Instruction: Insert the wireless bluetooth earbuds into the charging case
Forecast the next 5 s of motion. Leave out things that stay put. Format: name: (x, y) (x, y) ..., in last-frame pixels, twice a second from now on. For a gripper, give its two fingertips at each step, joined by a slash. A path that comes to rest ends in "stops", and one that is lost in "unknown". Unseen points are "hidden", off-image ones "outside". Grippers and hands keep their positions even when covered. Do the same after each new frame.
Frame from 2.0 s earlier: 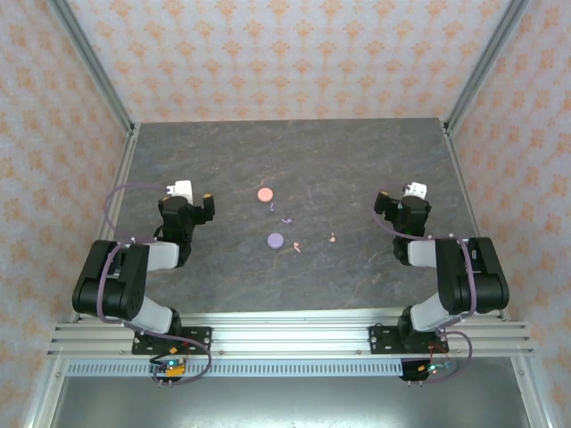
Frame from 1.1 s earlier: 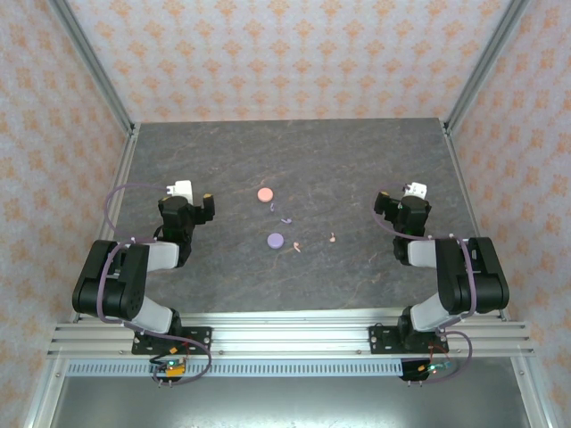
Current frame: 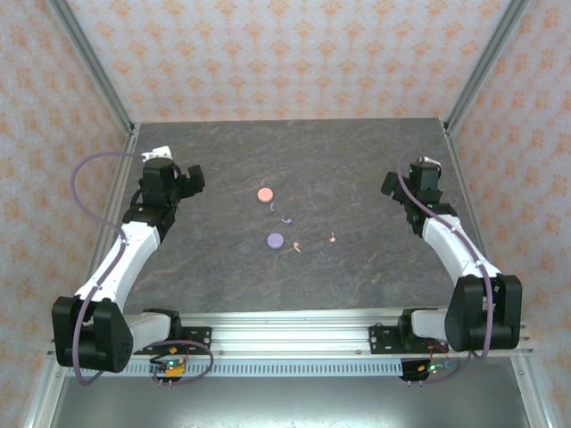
pink round charging case: (265, 194) (265, 194) (265, 194) (265, 194) (265, 194) (276, 196) (296, 202) (302, 206) hidden (295, 201) (295, 201)
robot's left gripper: (159, 179)/(192, 170) (204, 189)/(232, 184) (244, 187)/(269, 186) (252, 192)/(274, 192) (256, 195)/(271, 196) (267, 191)/(279, 193) (296, 200)/(307, 207) (291, 199)/(307, 209) (283, 199)/(298, 209) (279, 188)/(296, 192) (273, 185)/(283, 183)
robot's right gripper: (394, 181)/(424, 192) (378, 191)/(406, 203) (375, 201)/(404, 214) (374, 201)/(402, 213) (373, 202)/(401, 215) (372, 202)/(400, 215) (370, 204)/(397, 217) (365, 206)/(392, 219) (358, 206)/(384, 219) (335, 193)/(356, 201) (310, 193)/(319, 197)

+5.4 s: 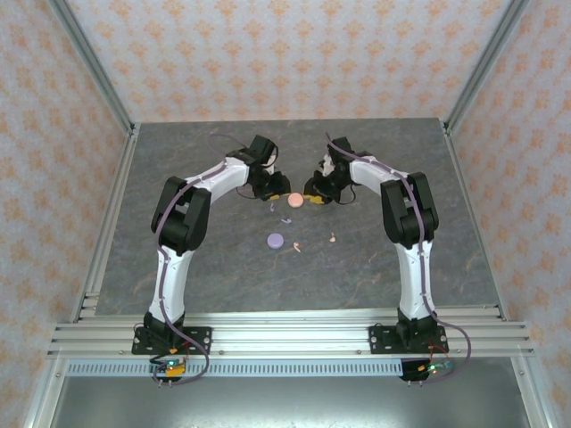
pink round charging case: (295, 201) (295, 201) (296, 202) (295, 202) (296, 201) (296, 199) (298, 195) (301, 182) (304, 170) stops
robot's left gripper: (278, 196)/(287, 193) (281, 198)/(290, 194) (285, 202)/(295, 198) (289, 202)/(297, 198) (291, 201)/(299, 196) (293, 200)/(297, 196) (293, 194)/(298, 191) (297, 174)/(301, 172) (301, 167)/(304, 167) stops
robot's right gripper: (305, 197)/(311, 200) (301, 194)/(306, 198) (300, 195)/(304, 198) (300, 195)/(303, 198) (300, 195)/(303, 197) (301, 195)/(305, 198) (312, 190)/(320, 196) (320, 169)/(328, 176) (315, 163)/(321, 169) (308, 169)/(312, 172) (306, 169)/(309, 171)

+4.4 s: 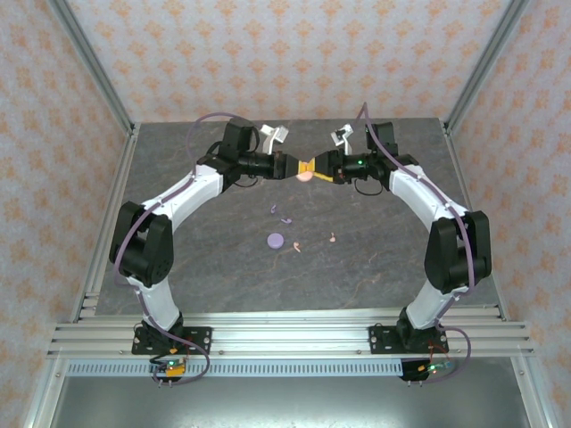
pink round charging case: (304, 172) (302, 169) (301, 166) (303, 167) (305, 168) (306, 168) (305, 165) (302, 161) (299, 158) (300, 160) (297, 164)
robot's right gripper: (308, 169)/(312, 172) (306, 169)/(309, 172) (305, 166)/(307, 168) (305, 161)/(307, 163) (308, 160)/(313, 164) (311, 159)/(317, 162) (308, 163)/(312, 165) (307, 159)/(309, 161) (305, 158)/(307, 160) (306, 158)/(307, 160) (308, 161)/(315, 163)

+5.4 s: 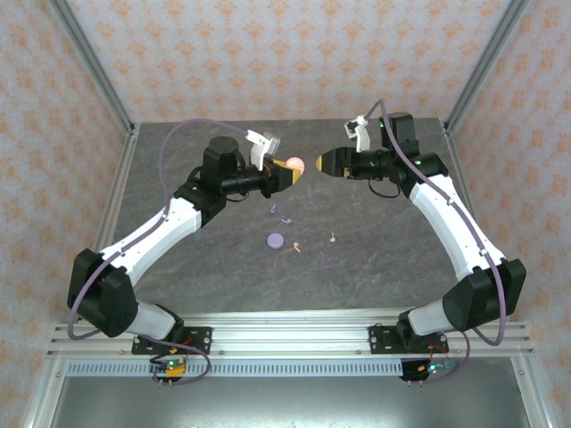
pink round charging case: (294, 168) (300, 169) (303, 174) (303, 177) (302, 179) (296, 197) (291, 200) stops
pink earbud: (333, 238) (333, 238) (333, 238) (333, 238) (333, 238) (333, 238) (333, 238) (333, 238) (333, 238) (328, 238) (321, 239)
robot's left gripper: (294, 169)/(298, 171) (301, 170)/(303, 174) (306, 175)/(308, 179) (306, 179)/(308, 184) (304, 182)/(306, 187) (295, 205)/(297, 208) stops
robot's right gripper: (317, 165)/(329, 166) (312, 173)/(324, 173) (311, 174)/(322, 173) (314, 169)/(327, 169) (330, 165)/(348, 166) (336, 217)/(346, 219) (329, 232)/(333, 233) (332, 235)/(335, 235) (338, 233)/(341, 233) (334, 239)/(337, 239) (324, 236)/(327, 237)

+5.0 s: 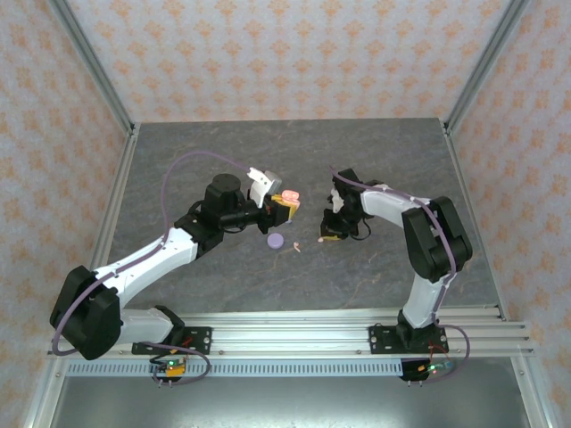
robot's right gripper: (324, 236)/(327, 237) (318, 219)/(319, 219) (314, 230)/(315, 230) (320, 231)/(321, 231) (328, 238)/(329, 238) (327, 240)/(330, 240) (319, 233)/(330, 231) (316, 237)/(327, 234) (315, 241)/(324, 238) (318, 240)/(324, 238) (321, 238)/(324, 237)

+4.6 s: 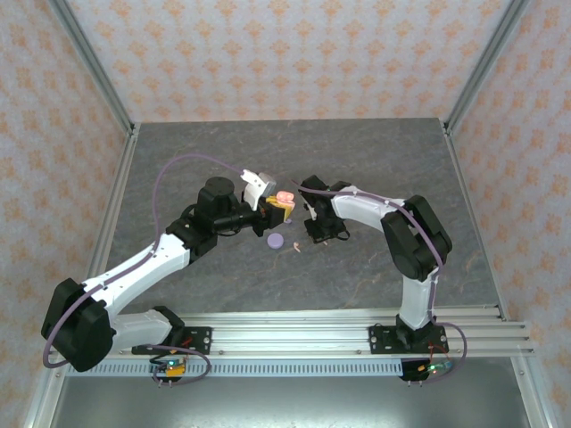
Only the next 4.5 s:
pink earbud: (324, 242) (327, 238) (329, 235) (329, 235) (329, 235) (329, 235) (329, 235) (329, 235) (331, 235) (334, 234)
robot's right gripper: (319, 239)/(323, 238) (322, 236)/(325, 236) (324, 231)/(333, 231) stops

